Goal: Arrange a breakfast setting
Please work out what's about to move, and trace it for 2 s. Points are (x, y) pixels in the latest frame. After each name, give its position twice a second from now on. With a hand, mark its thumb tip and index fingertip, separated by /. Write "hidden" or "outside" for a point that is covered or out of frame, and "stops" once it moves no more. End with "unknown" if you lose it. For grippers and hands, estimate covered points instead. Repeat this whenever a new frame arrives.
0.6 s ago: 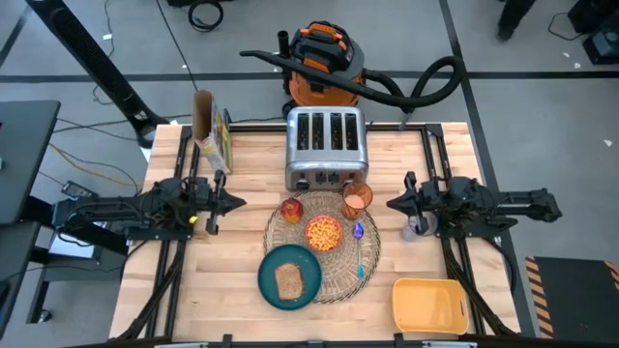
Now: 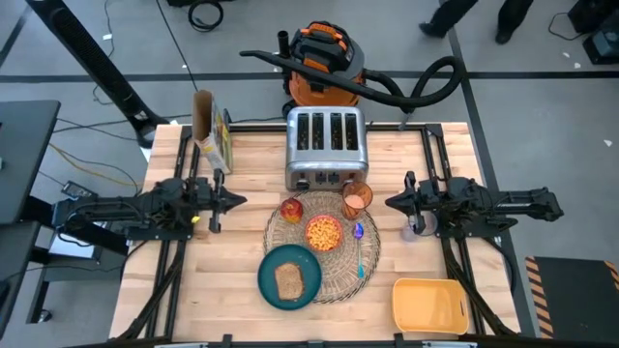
black vacuum hose: (379, 89) (379, 89) (379, 89) (379, 79) (457, 54)
hand on the right: outside (475, 5)/(477, 10) (380, 71)/(384, 77) (345, 77)/(350, 83) outside

